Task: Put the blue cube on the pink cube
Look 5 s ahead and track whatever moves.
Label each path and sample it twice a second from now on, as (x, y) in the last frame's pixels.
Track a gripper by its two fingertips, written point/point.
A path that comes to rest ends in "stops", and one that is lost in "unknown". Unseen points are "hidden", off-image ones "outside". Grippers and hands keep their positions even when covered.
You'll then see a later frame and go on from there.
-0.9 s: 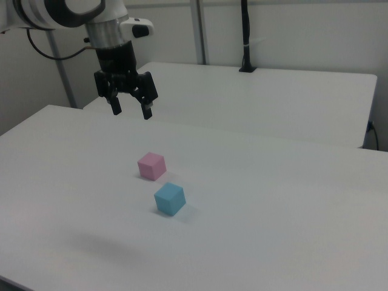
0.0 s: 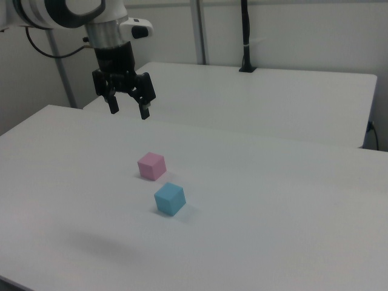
blue cube: (170, 199) (170, 199) (170, 199) (170, 199) (170, 199) (167, 189) (163, 175) (158, 163) (152, 153) stops
gripper: (145, 118)/(117, 113) (147, 122)/(117, 118) (169, 155)/(140, 152) (182, 187)/(157, 181) (181, 190)/(158, 184) (180, 197)/(157, 191) (166, 181)/(154, 177) (161, 152)/(150, 149) (156, 150)/(145, 146) (154, 146)/(141, 142) (157, 140)/(137, 134)

